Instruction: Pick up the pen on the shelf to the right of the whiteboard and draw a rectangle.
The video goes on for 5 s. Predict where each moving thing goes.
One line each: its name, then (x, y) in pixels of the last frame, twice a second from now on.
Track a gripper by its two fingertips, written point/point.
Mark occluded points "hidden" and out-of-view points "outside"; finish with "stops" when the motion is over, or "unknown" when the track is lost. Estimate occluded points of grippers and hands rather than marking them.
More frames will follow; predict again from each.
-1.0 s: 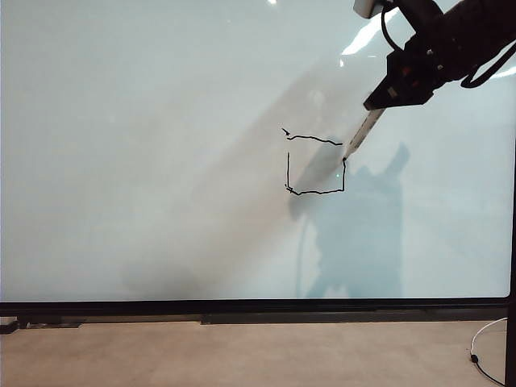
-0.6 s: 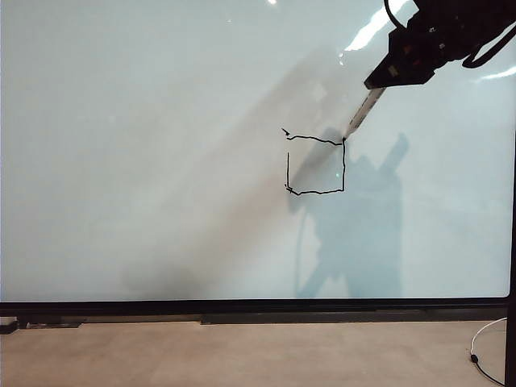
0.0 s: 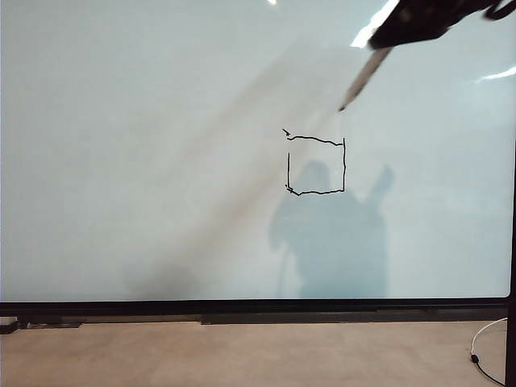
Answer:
white marker pen: (372, 66) (450, 23) (499, 10) (505, 47) (500, 92) (499, 110) hidden hidden hidden hidden hidden
robot's right gripper: (372, 46)/(374, 45) outside outside outside outside outside outside outside outside outside outside

